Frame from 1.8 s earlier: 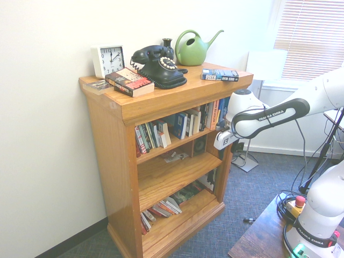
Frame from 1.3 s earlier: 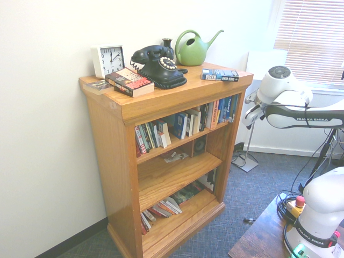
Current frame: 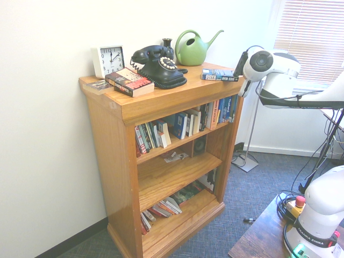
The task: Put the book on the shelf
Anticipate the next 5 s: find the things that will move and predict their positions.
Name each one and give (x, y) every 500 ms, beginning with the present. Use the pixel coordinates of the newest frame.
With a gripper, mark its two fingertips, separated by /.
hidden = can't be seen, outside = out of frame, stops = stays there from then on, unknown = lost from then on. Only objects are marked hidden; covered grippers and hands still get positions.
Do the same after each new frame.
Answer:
blue paperback book: (220, 75) (220, 75) (220, 75) (220, 75) (219, 74) (218, 73) (223, 71) (230, 85) (237, 102) (235, 115) (218, 122)
gripper: (250, 69)/(243, 85) (239, 67)/(233, 83) (233, 67)/(229, 83) (235, 66)/(230, 82) (233, 68)/(230, 78) (231, 72)/(231, 76) (238, 73)/(236, 77) (256, 76)/(254, 80) (259, 102)/(258, 105) (251, 119)/(249, 122) (237, 126)/(235, 129)

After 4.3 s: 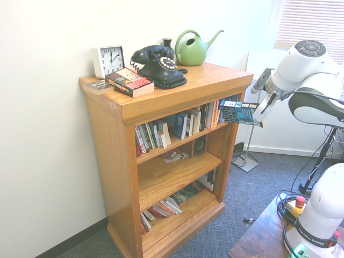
blue paperback book: (241, 113) (225, 119) (209, 125) (197, 125) (191, 126) (186, 129) (185, 131) (181, 131) (176, 129) (173, 128) (172, 127)
gripper: (257, 112)/(255, 115) (243, 126)/(242, 128) (225, 126)/(223, 128) (211, 127)/(209, 130) (204, 128)/(202, 130) (201, 128)/(199, 130) (195, 133)/(193, 135) (193, 130)/(191, 132) (185, 126)/(183, 128) (176, 126)/(174, 128) (175, 126)/(172, 128)

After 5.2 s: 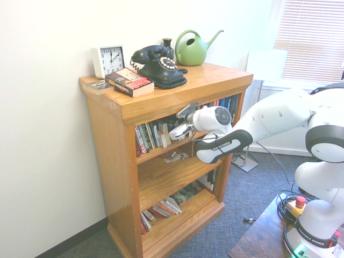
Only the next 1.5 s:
gripper: (175, 126)/(173, 128) (179, 127)/(173, 132) (188, 127)/(177, 135) (200, 127)/(189, 136)

